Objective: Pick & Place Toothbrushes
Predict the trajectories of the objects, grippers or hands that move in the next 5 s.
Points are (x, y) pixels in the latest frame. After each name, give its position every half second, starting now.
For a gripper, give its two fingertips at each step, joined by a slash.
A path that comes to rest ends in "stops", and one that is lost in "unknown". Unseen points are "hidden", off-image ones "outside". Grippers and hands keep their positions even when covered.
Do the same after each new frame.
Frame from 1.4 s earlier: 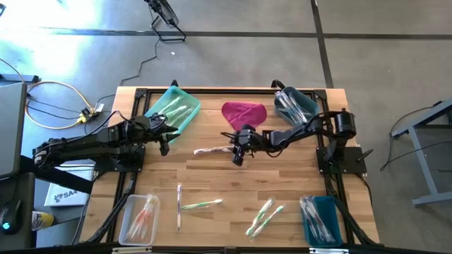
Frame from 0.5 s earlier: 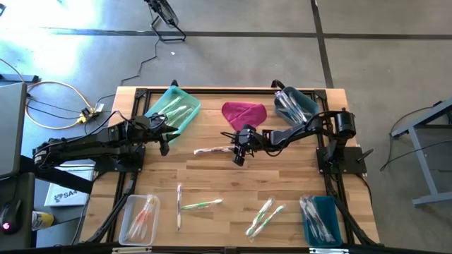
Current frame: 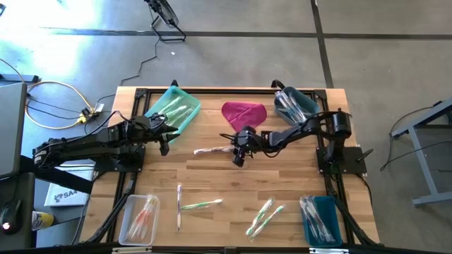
wrapped pink toothbrush: (216, 150) (216, 147) (217, 145) (220, 146) (230, 148) (237, 147) (240, 151) (241, 153) stops
robot's left gripper: (178, 129)/(180, 134) (178, 129)/(180, 134) (178, 129)/(180, 134) (178, 129)/(180, 134) (178, 130)/(180, 134) (179, 129)/(180, 133) (190, 131)/(191, 136) (208, 136)/(207, 141) (223, 145)/(222, 150) (229, 149)/(228, 154) (229, 149)/(228, 156)
robot's right gripper: (229, 150)/(231, 145) (228, 151)/(230, 146) (229, 149)/(230, 148) (231, 153)/(231, 152) (246, 156)/(246, 155) (255, 152)/(255, 151) (257, 155)/(257, 155) (257, 158)/(257, 157) stops

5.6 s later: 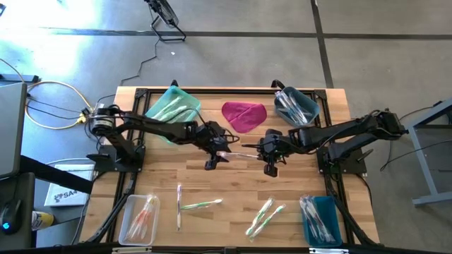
wrapped pink toothbrush: (240, 155) (240, 155) (240, 156) (241, 157) (247, 148) (253, 130) (252, 127) stops
robot's left gripper: (231, 153)/(229, 161) (232, 153)/(231, 160) (232, 155)/(231, 157) (231, 156)/(231, 157) (234, 155)/(234, 156) (243, 131)/(243, 132) (243, 130)/(243, 131) (243, 130)/(243, 131) (243, 130)/(243, 131) (244, 129)/(243, 132) (244, 126)/(242, 136)
robot's right gripper: (258, 158)/(258, 158) (258, 158)/(258, 158) (258, 158)/(258, 158) (258, 160)/(258, 156) (267, 151)/(267, 145) (282, 136)/(282, 130) (255, 132)/(255, 126) (253, 131)/(254, 123) (253, 127)/(253, 125) stops

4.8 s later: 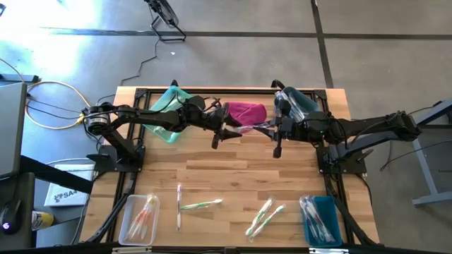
wrapped pink toothbrush: (253, 126) (257, 127) (261, 127) (265, 127) (281, 155) (298, 182) (309, 208) (314, 217) stops
robot's left gripper: (244, 127)/(242, 135) (244, 126)/(242, 137) (244, 126)/(241, 138) (234, 126)/(231, 137) (214, 119)/(213, 130) stops
robot's right gripper: (253, 127)/(253, 126) (253, 127)/(253, 126) (254, 124)/(255, 124) (264, 125)/(264, 125) (276, 137)/(276, 137) (295, 159)/(296, 159) (307, 184)/(307, 184) (317, 201)/(317, 201) (317, 208)/(317, 208) (313, 210)/(315, 209) (310, 210)/(316, 206)

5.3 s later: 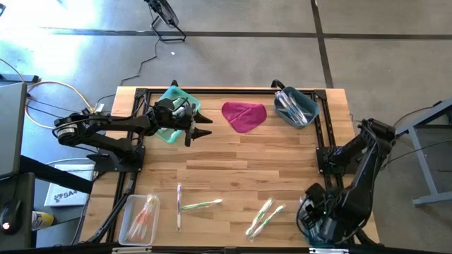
robot's left gripper: (213, 122)/(212, 132) (212, 124)/(211, 134) (211, 128)/(210, 137) (210, 128)/(210, 137) (212, 130)/(210, 140) (213, 146)/(209, 157) (213, 153)/(208, 164) (212, 153)/(208, 164) (213, 153)/(208, 163) (212, 153)/(208, 164) (214, 150)/(210, 160)
robot's right gripper: (308, 207)/(313, 203) (302, 194)/(306, 191) (285, 168)/(288, 164) (267, 157)/(269, 152) (254, 148)/(255, 142) (245, 152)/(245, 147) (241, 152)/(241, 147) (240, 152)/(241, 146) (240, 152)/(241, 146) (241, 152)/(241, 147) (241, 146)/(242, 141)

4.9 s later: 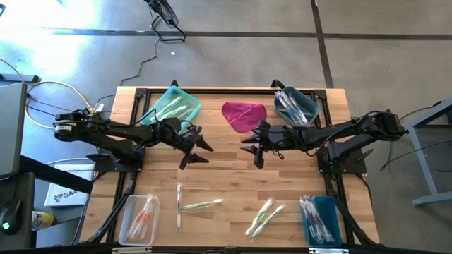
robot's left gripper: (213, 152)/(209, 162) (214, 148)/(211, 159) (214, 148)/(211, 159) (213, 149)/(211, 159) (215, 157)/(212, 166) (208, 164)/(207, 177) (210, 180)/(210, 193) (210, 183)/(210, 195) (210, 186)/(210, 198) (211, 189)/(211, 201) (212, 194)/(212, 205)
robot's right gripper: (241, 148)/(242, 143) (250, 141)/(251, 136) (268, 136)/(269, 130) (273, 137)/(273, 132) (269, 140)/(269, 136) (267, 140)/(267, 136) (267, 144)/(267, 139) stops

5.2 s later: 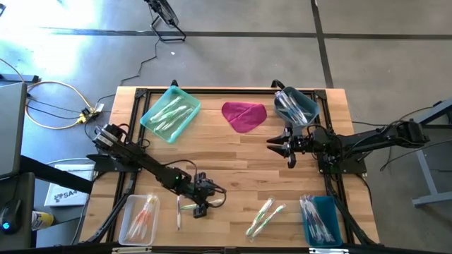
wrapped green toothbrush: (201, 205) (201, 205) (201, 205) (201, 202) (201, 201) (202, 201) (204, 197) (205, 186) (198, 164) (187, 137) (177, 114)
robot's left gripper: (212, 194)/(213, 205) (212, 194)/(212, 205) (212, 194)/(212, 205) (212, 196)/(212, 202) (212, 197)/(212, 201) (214, 198)/(214, 199) (222, 201)/(222, 202) (224, 187)/(224, 188) (212, 159)/(213, 159) (201, 126)/(202, 127) (184, 105)/(185, 105)

